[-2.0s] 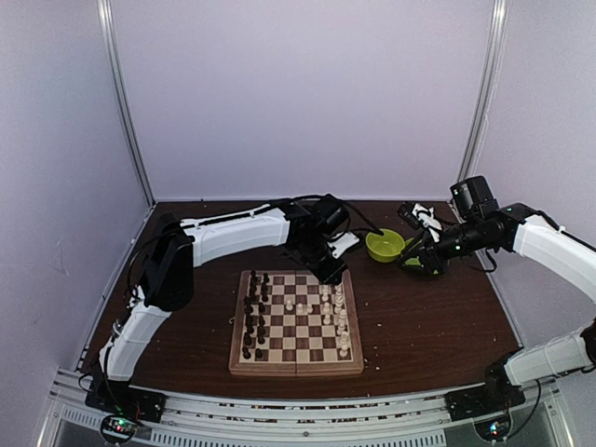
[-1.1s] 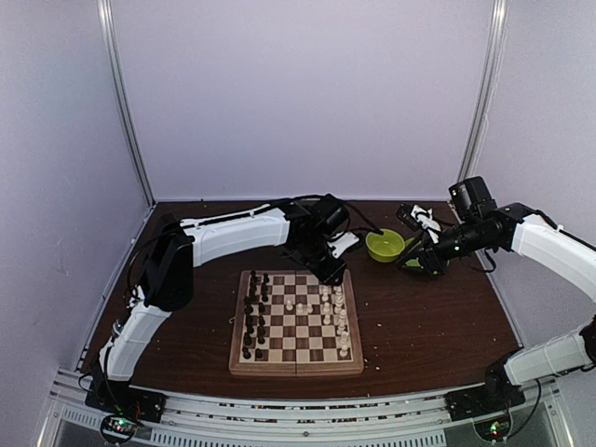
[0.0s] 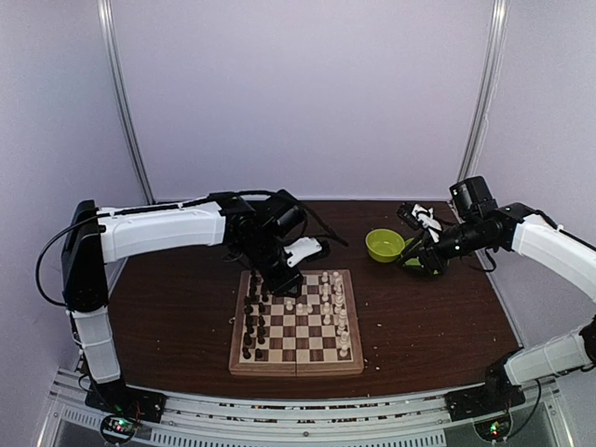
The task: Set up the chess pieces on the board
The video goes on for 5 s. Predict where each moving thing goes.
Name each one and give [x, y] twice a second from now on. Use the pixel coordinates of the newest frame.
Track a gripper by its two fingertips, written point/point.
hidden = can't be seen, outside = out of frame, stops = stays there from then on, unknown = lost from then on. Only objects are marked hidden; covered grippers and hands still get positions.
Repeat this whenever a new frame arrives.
white chess pawn: [309, 308] [309, 308] [309, 308] [309, 308] [311, 307] [322, 310] hidden hidden hidden hidden [328, 330]
robot's left gripper: [293, 287]/[298, 296] [308, 294]/[313, 302] [311, 299]/[315, 305] [312, 304]/[315, 308] [314, 303]/[316, 305] [323, 303]/[325, 306] [331, 326]/[332, 329] [336, 323]/[337, 326] [333, 325]/[334, 328] [331, 325]/[333, 329] [330, 309]/[333, 317]

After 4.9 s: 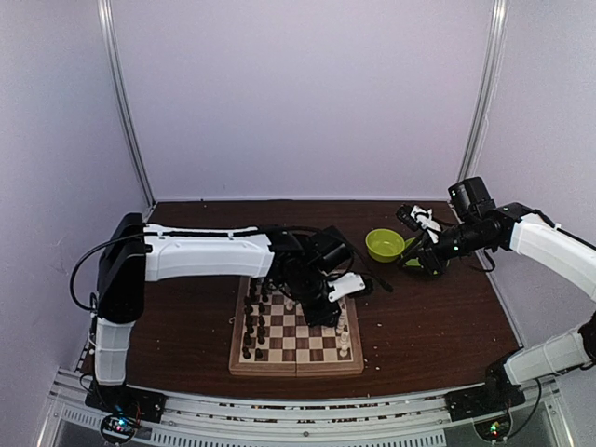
white chess pawn: [300, 307] [300, 307] [300, 307] [300, 307] [304, 310] [327, 322] [329, 333] [330, 337] stops
robot's left gripper: [331, 317]/[334, 325] [295, 288]/[300, 296] [299, 304]/[304, 312] [302, 305]/[305, 311] [307, 305]/[308, 308] [332, 321]/[333, 323] [333, 329]/[334, 331] [331, 333]/[332, 336] [332, 338]/[333, 341] [330, 336]/[333, 342] [326, 320]/[330, 329]

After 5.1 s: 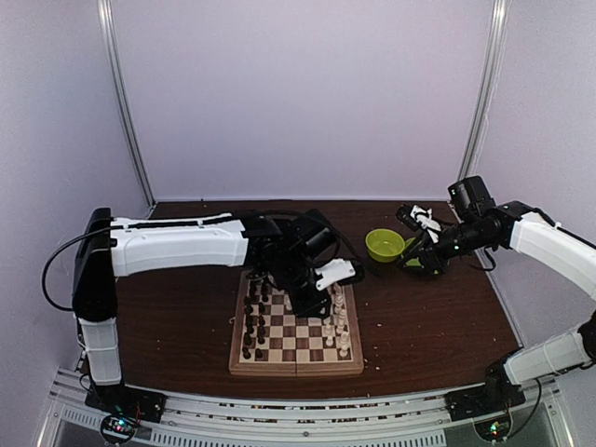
white chess pawn: [289, 305] [289, 305] [289, 305] [289, 305] [289, 305] hidden [335, 343] [332, 349] stops
robot's left gripper: [323, 306]/[326, 315] [283, 269]/[291, 277] [291, 286]/[298, 294] [289, 298]/[295, 304] [292, 303]/[294, 306] [324, 312]/[326, 315] [337, 335]/[338, 338] [334, 344]/[335, 347] [332, 346]/[333, 350] [333, 347]/[334, 350] [333, 351]/[334, 354]

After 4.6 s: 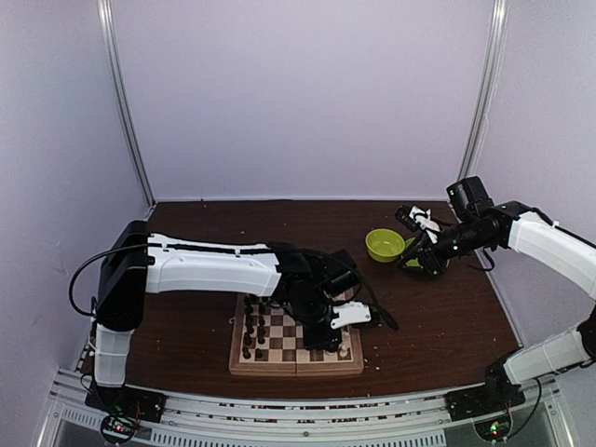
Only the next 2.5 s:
robot's left gripper: [333, 347]/[334, 350] [333, 350]/[334, 354] [333, 344]/[334, 353] [286, 229]/[297, 251] [168, 176]/[206, 191] [154, 177]/[193, 188]
robot's right gripper: [398, 267]/[403, 256] [398, 267]/[403, 257] [399, 267]/[403, 256] [416, 216]/[439, 192] [444, 176]/[478, 172] [462, 161]/[495, 165]

